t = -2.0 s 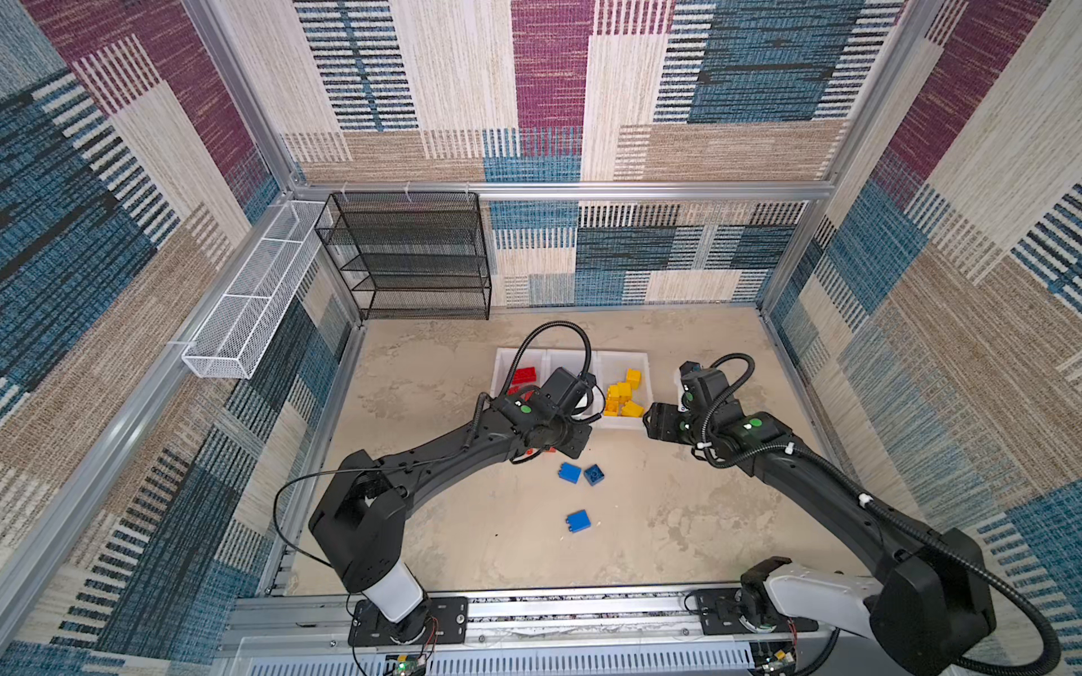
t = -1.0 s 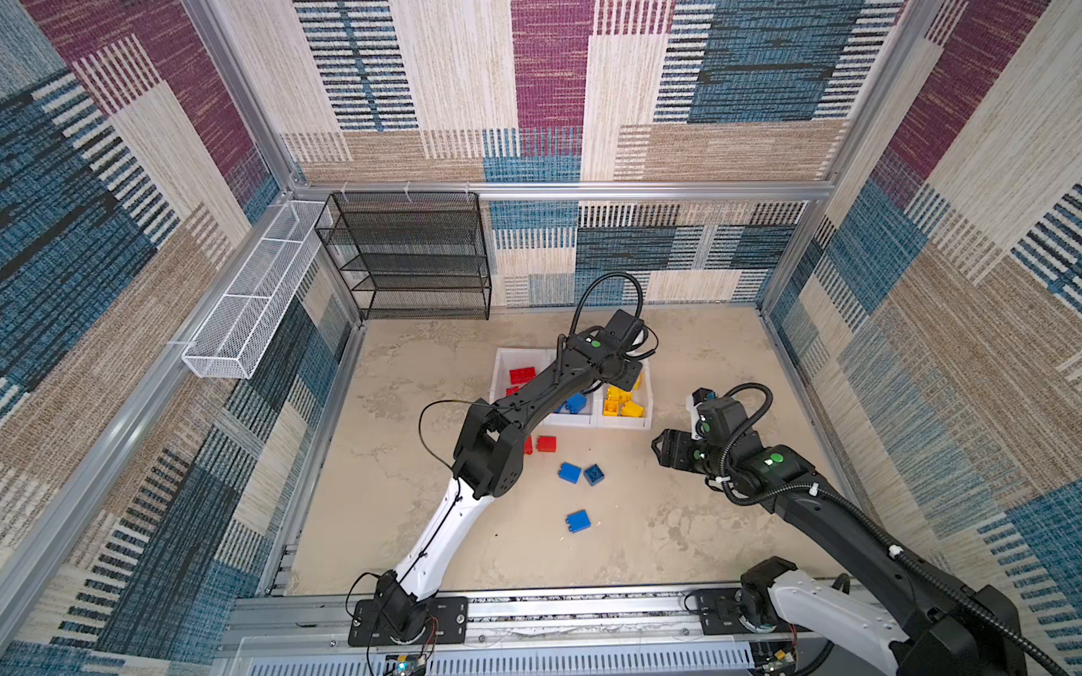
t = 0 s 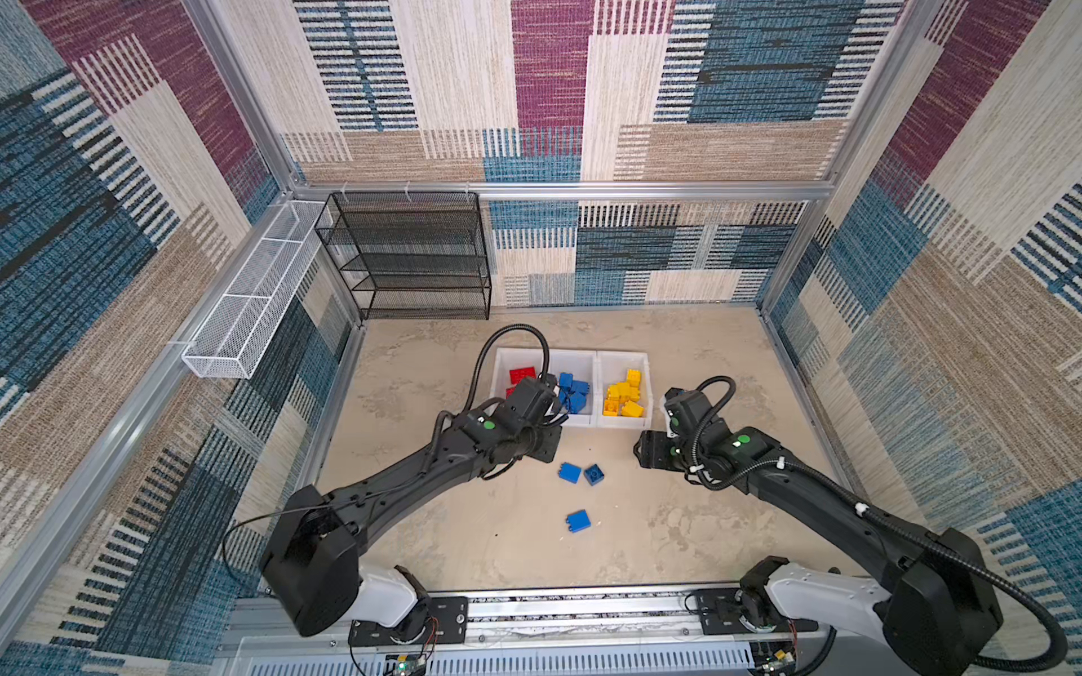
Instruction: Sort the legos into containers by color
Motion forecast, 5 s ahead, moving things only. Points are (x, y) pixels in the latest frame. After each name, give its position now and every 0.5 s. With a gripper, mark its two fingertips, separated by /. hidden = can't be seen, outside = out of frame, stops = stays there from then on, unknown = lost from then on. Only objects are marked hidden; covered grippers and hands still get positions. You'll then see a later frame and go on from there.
dark blue lego brick: (593, 475) (593, 475) hidden hidden hidden hidden hidden hidden hidden (570, 387) (570, 387)
robot's left gripper: (539, 432)/(559, 439) (511, 470)/(531, 473) (508, 474)/(529, 477) (508, 477)/(529, 479) (506, 480)/(526, 482) (494, 487)/(515, 489) (487, 497)/(508, 497) (485, 499)/(506, 500) (484, 499)/(507, 499) (503, 472)/(527, 473) (513, 447)/(534, 446)
robot's right gripper: (634, 451)/(664, 455) (595, 466)/(624, 464) (582, 475)/(608, 471) (587, 478)/(602, 475) (583, 468)/(597, 465) (561, 411)/(574, 408) (559, 376)/(571, 373) (553, 381)/(578, 376) (561, 378)/(588, 373) (592, 404)/(621, 401) (607, 416)/(636, 415)

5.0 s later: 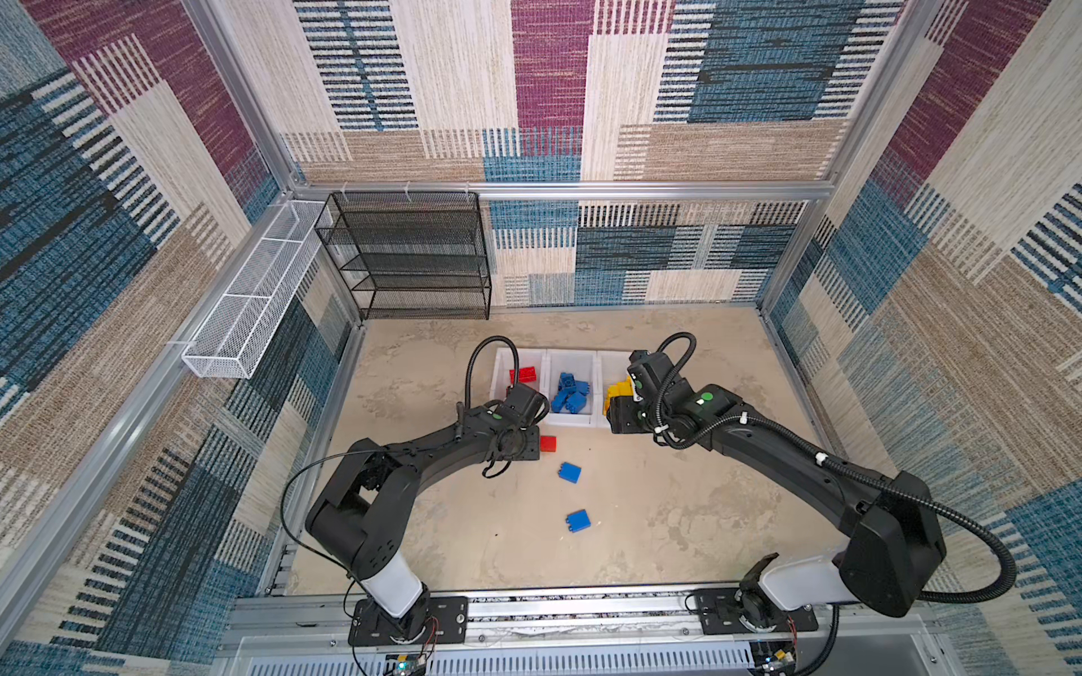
robot's left gripper: (512, 448)/(534, 448) (516, 442)/(534, 442) (518, 445)/(529, 445) (514, 443)/(527, 443) (514, 389)/(526, 389) (509, 383)/(530, 383) (502, 392)/(526, 392) (485, 424)/(510, 423) (484, 435)/(508, 433) (482, 439)/(506, 436) (475, 449)/(500, 446)
robot's right gripper: (607, 416)/(636, 415) (608, 417)/(637, 416) (608, 420)/(637, 419) (608, 420)/(637, 419) (611, 417)/(640, 417) (614, 421)/(644, 420) (606, 424)/(634, 423) (585, 437)/(612, 434) (576, 445)/(603, 441) (568, 452)/(596, 448) (545, 453)/(573, 448)

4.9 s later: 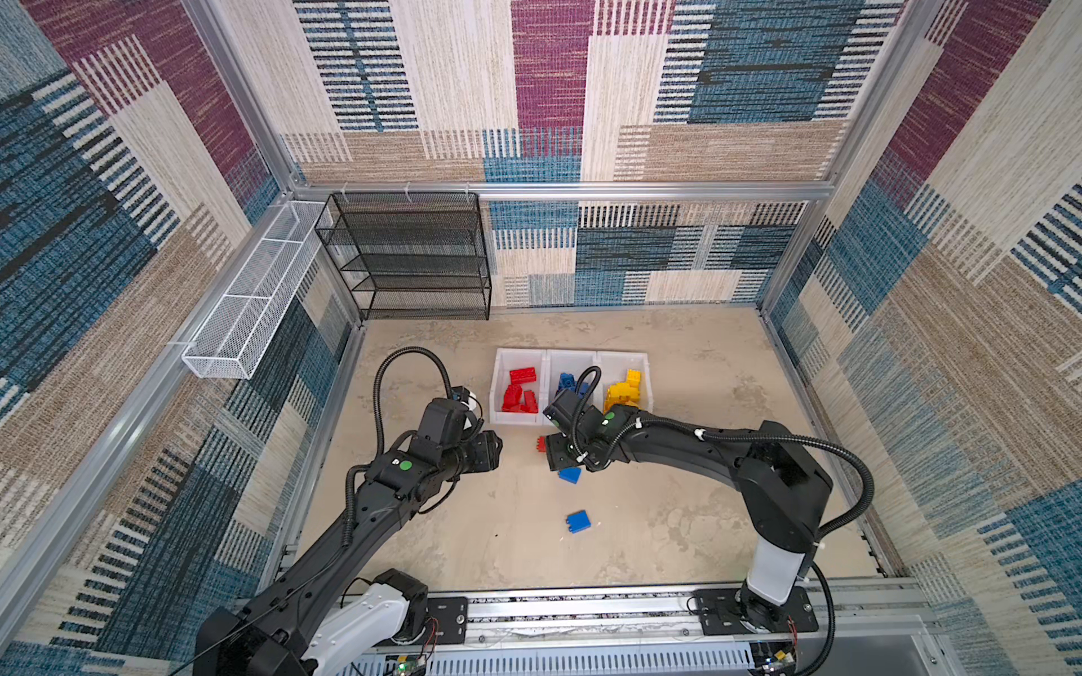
red lego brick: (546, 443) hidden hidden hidden hidden hidden (531, 387) stops
robot's left gripper: (476, 446)/(501, 443) (474, 454)/(499, 452) (475, 460)/(500, 457) (475, 460)/(500, 458) (475, 461)/(499, 458) (474, 465)/(499, 462) (477, 472)/(500, 468) (487, 476)/(511, 474) (538, 474)/(561, 479) (565, 466)/(588, 476) (559, 463)/(582, 475)
robot's right gripper: (549, 456)/(577, 450) (537, 447)/(565, 444) (537, 443)/(562, 441) (539, 442)/(556, 441) (538, 443)/(556, 441) (511, 367)/(528, 365) (512, 368)/(540, 364) (559, 387)/(591, 383) (636, 431)/(669, 438) stops

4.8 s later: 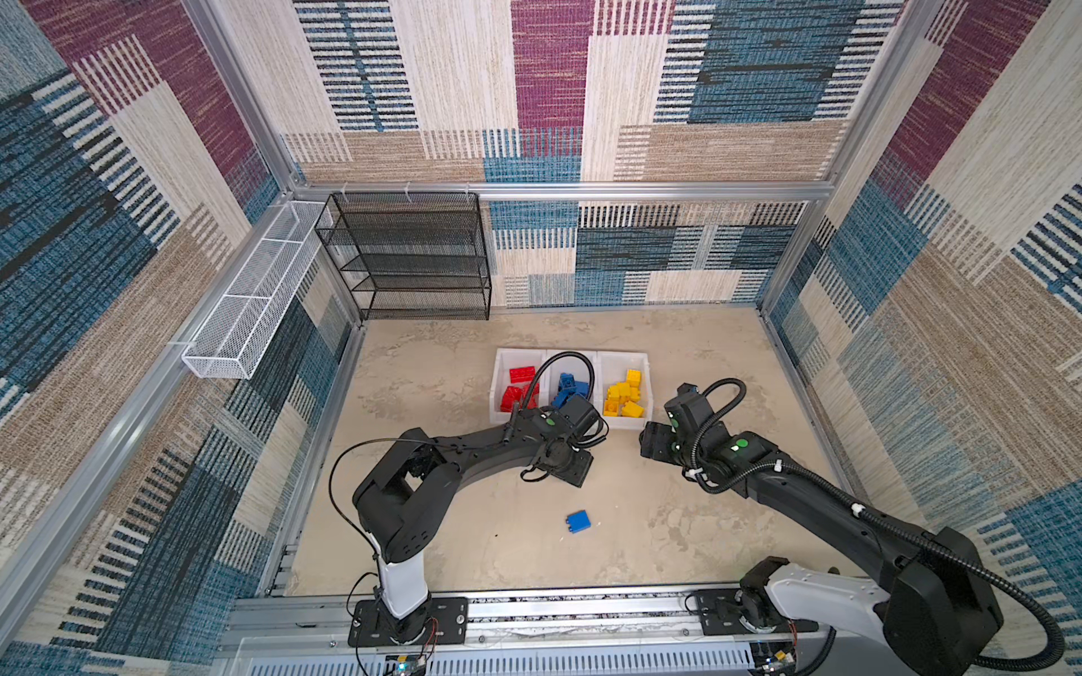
robot's left gripper: (560, 465)/(583, 476) (559, 465)/(582, 477) (564, 468)/(580, 477) (580, 419)/(597, 426) (576, 376)/(592, 383) (568, 374)/(590, 383) (559, 381)/(582, 390) (523, 419)/(548, 426) (494, 451)/(521, 454) (490, 458)/(516, 459) (487, 462)/(514, 463)
robot's right gripper: (641, 437)/(674, 445) (639, 437)/(671, 445) (640, 435)/(673, 443) (647, 435)/(680, 443) (653, 436)/(686, 446) (652, 437)/(685, 447) (651, 438)/(684, 448) (631, 471)/(662, 475) (577, 500)/(608, 495) (560, 525)/(589, 518) (565, 524)/(584, 518)

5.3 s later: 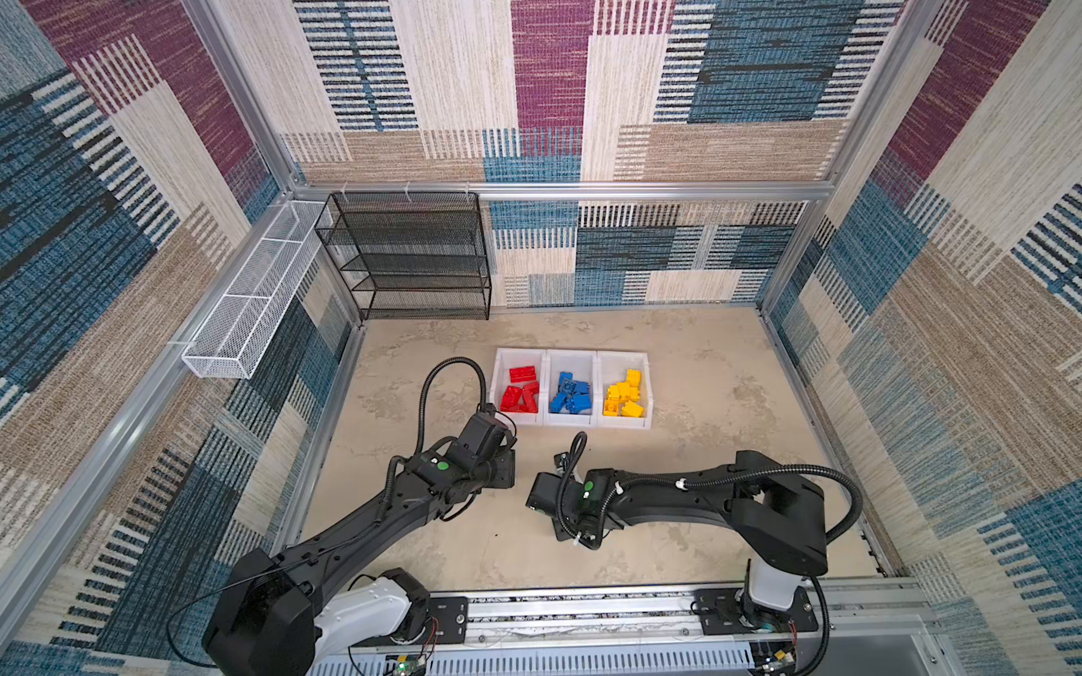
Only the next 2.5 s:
robot's left gripper: (486, 463)/(513, 463) (483, 463)/(510, 464) (481, 468)/(508, 468) (459, 436)/(490, 436) (391, 433)/(430, 428) (410, 406)/(450, 404)
robot's right gripper: (563, 523)/(583, 517) (563, 399)/(582, 397) (562, 360)/(592, 357) (603, 348)/(640, 346) (716, 390)/(763, 399) (703, 397)/(745, 402)

